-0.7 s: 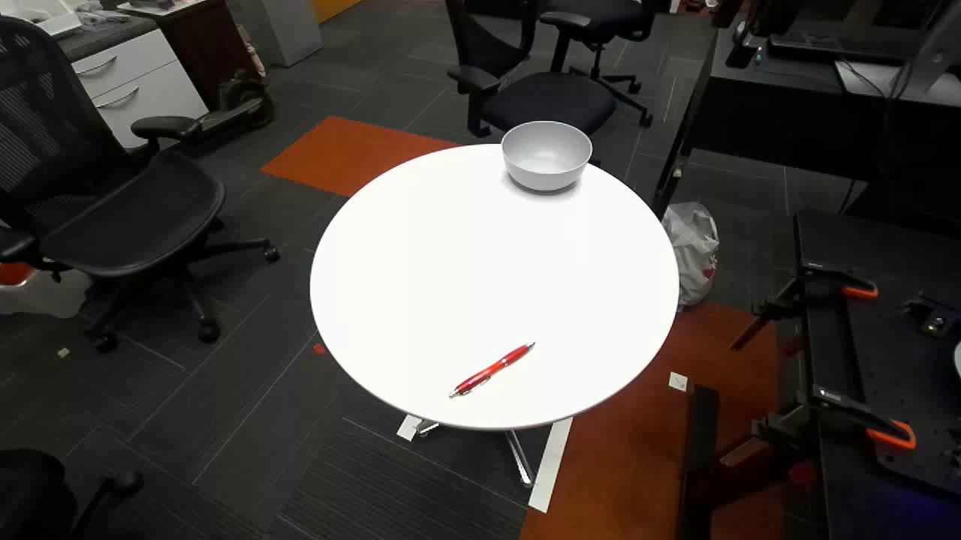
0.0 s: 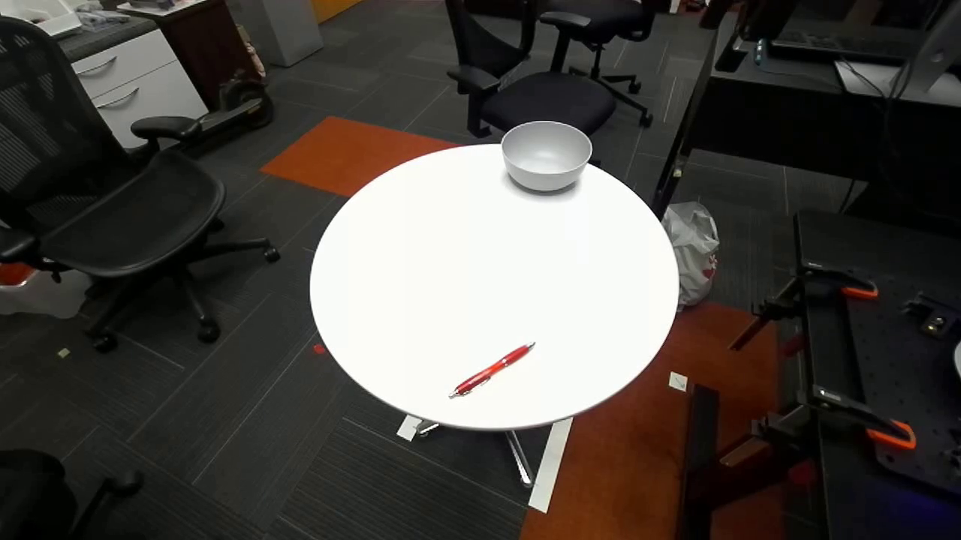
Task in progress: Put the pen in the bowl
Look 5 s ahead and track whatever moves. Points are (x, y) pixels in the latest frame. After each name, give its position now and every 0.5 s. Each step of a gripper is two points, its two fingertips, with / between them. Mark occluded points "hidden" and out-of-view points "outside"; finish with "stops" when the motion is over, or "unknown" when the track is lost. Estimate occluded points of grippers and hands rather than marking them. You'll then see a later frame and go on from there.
red pen: (493, 369) (493, 369) (493, 369) (493, 369) (493, 369) (493, 369) (493, 369) (492, 369) (490, 368) (487, 341) (502, 245)
gripper: (707, 25)/(723, 65) (624, 105)/(656, 160) (540, 229)/(581, 287) (475, 286)/(517, 338) (455, 314)/(495, 362) (459, 338)/(500, 385) (463, 345)/(504, 392) (467, 351)/(506, 396) (473, 365)/(489, 384) (473, 361)/(479, 368) (486, 243)/(490, 251)

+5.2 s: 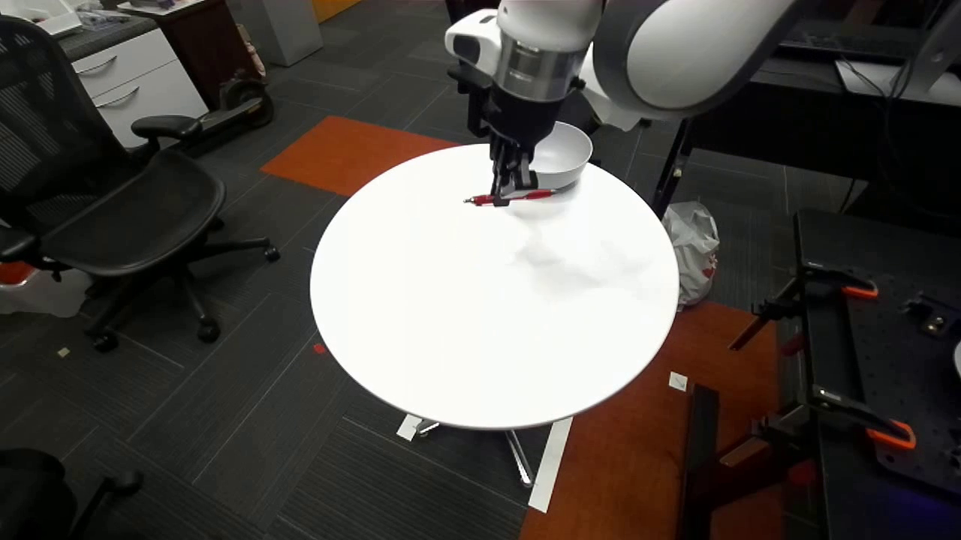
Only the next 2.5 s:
red pen: (512, 197) (534, 129) (541, 93) (536, 103) (534, 133) (538, 164)
gripper: (496, 196)/(499, 204) (522, 125)/(522, 132) (531, 78)/(529, 84) (527, 96)/(524, 101) (527, 126)/(524, 132) (533, 118)/(519, 139)

